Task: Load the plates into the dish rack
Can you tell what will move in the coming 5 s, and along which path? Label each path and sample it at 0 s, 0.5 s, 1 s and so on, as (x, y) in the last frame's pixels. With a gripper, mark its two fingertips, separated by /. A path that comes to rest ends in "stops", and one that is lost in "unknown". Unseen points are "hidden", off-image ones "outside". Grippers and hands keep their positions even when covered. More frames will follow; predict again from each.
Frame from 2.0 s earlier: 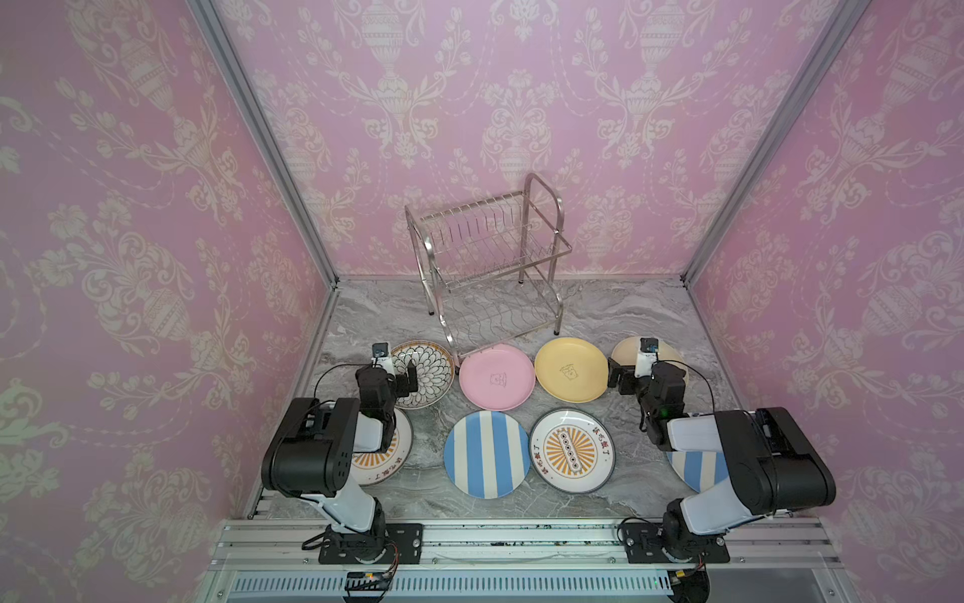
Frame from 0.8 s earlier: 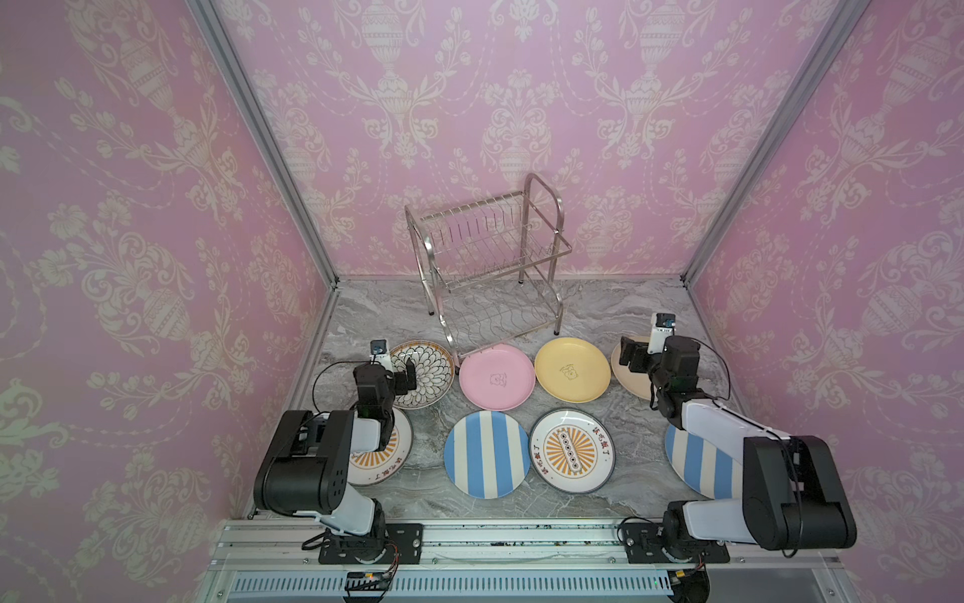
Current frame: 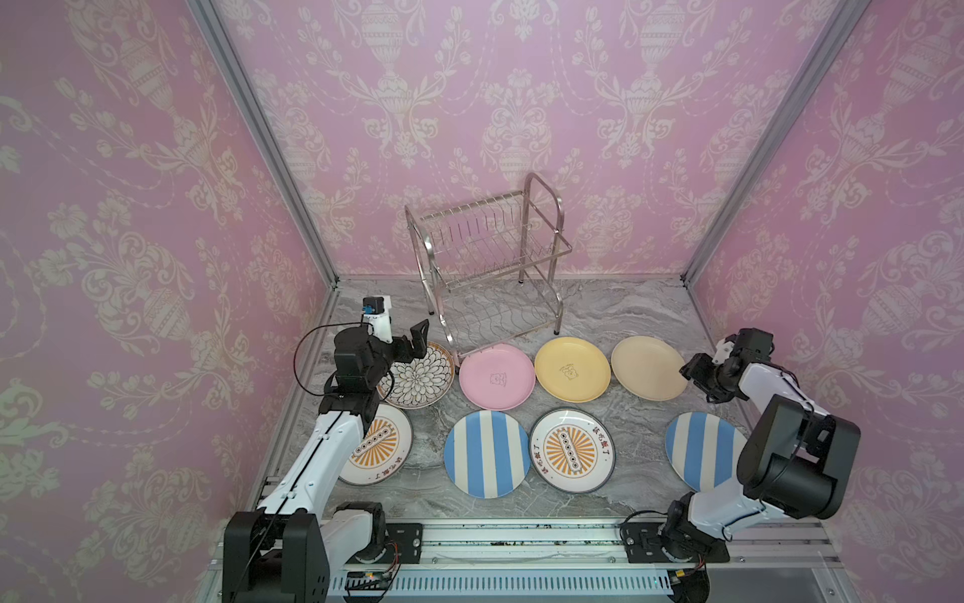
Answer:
beige plate: (649, 368) (649, 368) (649, 368) (649, 368) (656, 363) (663, 359) (636, 303) (609, 246) (564, 208) (541, 189) (536, 187)
robot's left gripper: (391, 320)/(427, 323) (396, 321)/(431, 325) (397, 316)/(432, 320) (398, 317)/(433, 320) (399, 318)/(434, 321) (404, 320)/(438, 323) (411, 320)/(444, 324) (415, 319)/(448, 325) stops
robot's right gripper: (681, 371)/(698, 384) (678, 369)/(692, 380) (678, 373)/(690, 382) (677, 376)/(687, 384) (679, 378)/(683, 381) (698, 374)/(699, 375) (701, 317)/(702, 317) (663, 248)/(664, 248) (605, 200)/(607, 199) (572, 186)/(573, 186) (570, 185)/(571, 184)

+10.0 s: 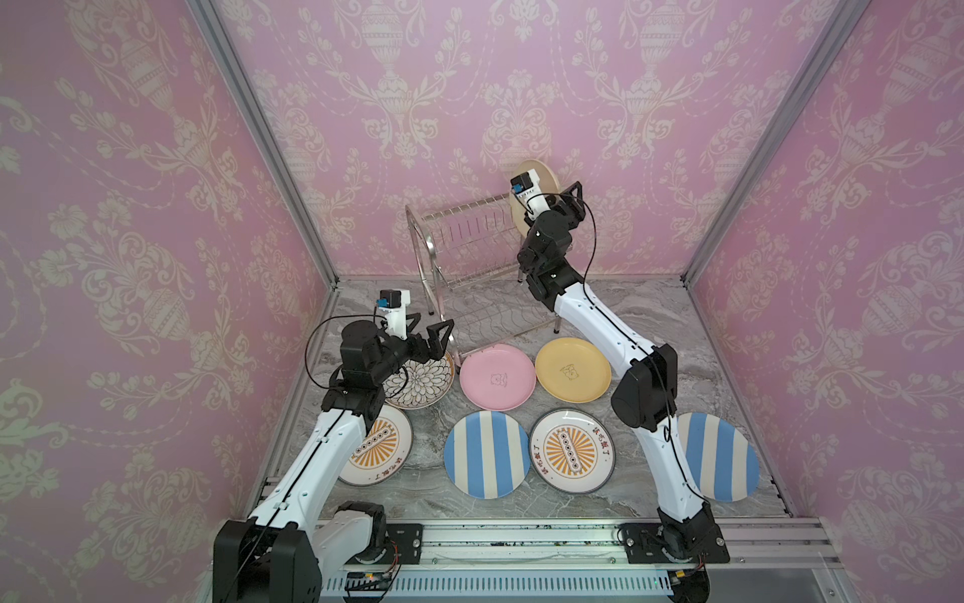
robot's right gripper: (556, 195)/(580, 184) (556, 198)/(596, 184) (548, 204)/(590, 189) (544, 204)/(583, 190) (543, 209)/(584, 195) (567, 199)/(604, 191) (545, 217)/(576, 209) (545, 215)/(572, 209) (547, 220)/(564, 216) (556, 210)/(560, 209) (561, 204)/(564, 203)

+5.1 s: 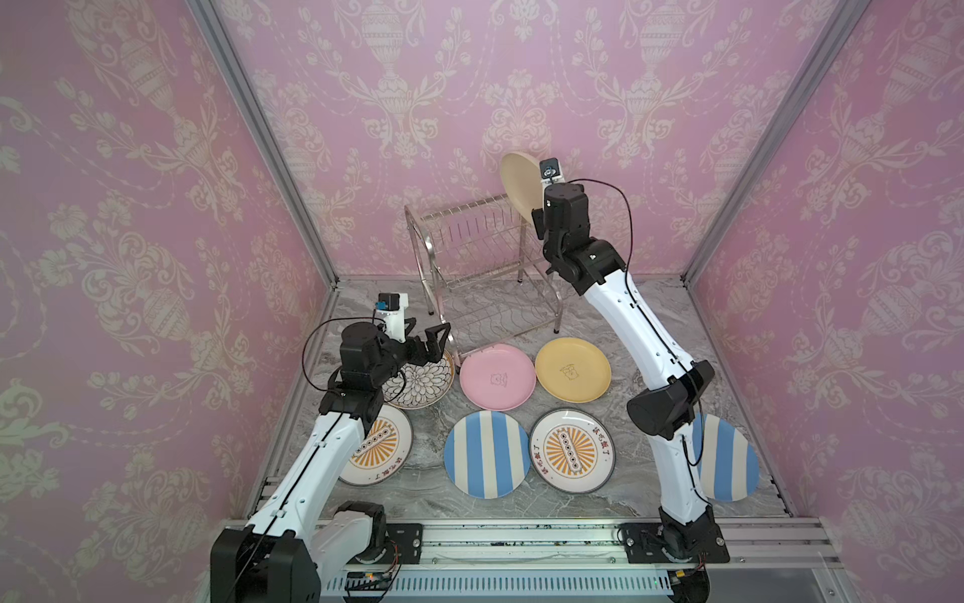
robot's right gripper: (561, 197)/(564, 196) (563, 192)/(566, 192) (561, 198)/(565, 197) (557, 206)/(560, 205) (554, 207)/(563, 205) (546, 209)/(571, 204) (542, 209)/(584, 202) (575, 243)/(622, 236) (629, 363)/(662, 368) (607, 379)/(628, 389) (603, 377)/(621, 387)

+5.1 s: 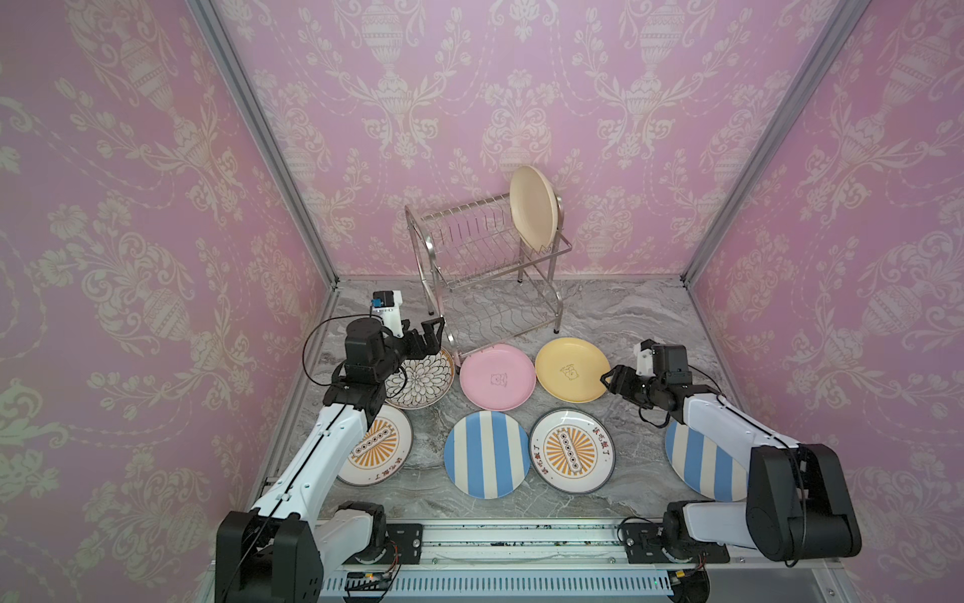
yellow plate: (572, 369) (572, 369) (583, 363) (593, 356) (607, 330) (590, 239) (541, 195) (525, 188) (527, 192) (525, 200) (524, 207)
robot's right gripper: (602, 378)/(620, 388) (598, 385)/(612, 394) (600, 385)/(606, 389) (613, 381)/(614, 382) (650, 344)/(652, 345) (664, 228)/(666, 228) (566, 190)/(568, 190) (557, 185)/(559, 185) (549, 190)/(551, 189) stops

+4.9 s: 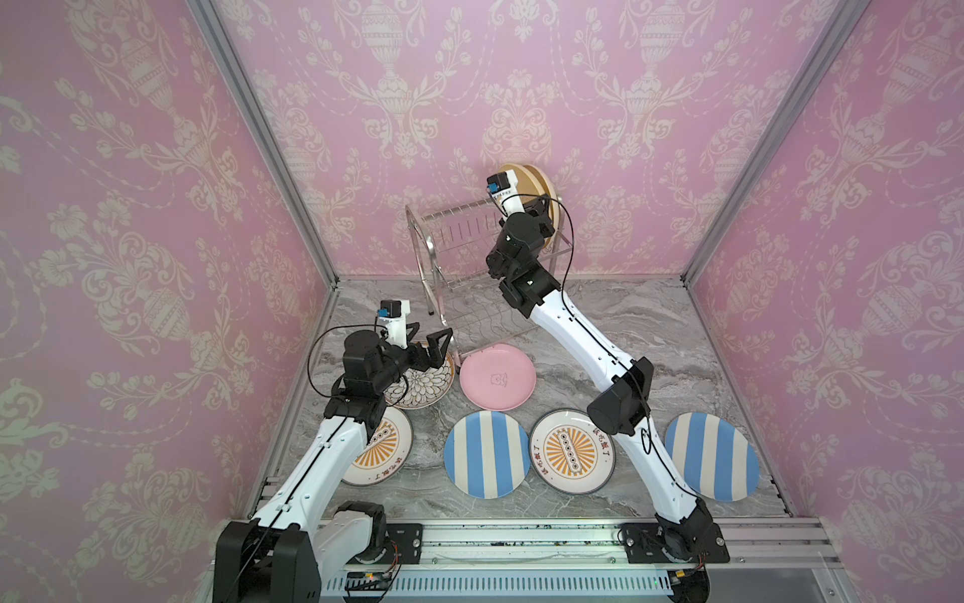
robot's right gripper: (547, 197)/(548, 196) (547, 198)/(549, 197) (543, 202)/(550, 200) (541, 203)/(549, 200) (544, 202)/(551, 199) (539, 204)/(548, 201) (536, 209)/(562, 201) (542, 204)/(585, 193) (596, 282)/(643, 275) (579, 379)/(608, 379) (552, 374)/(575, 377)

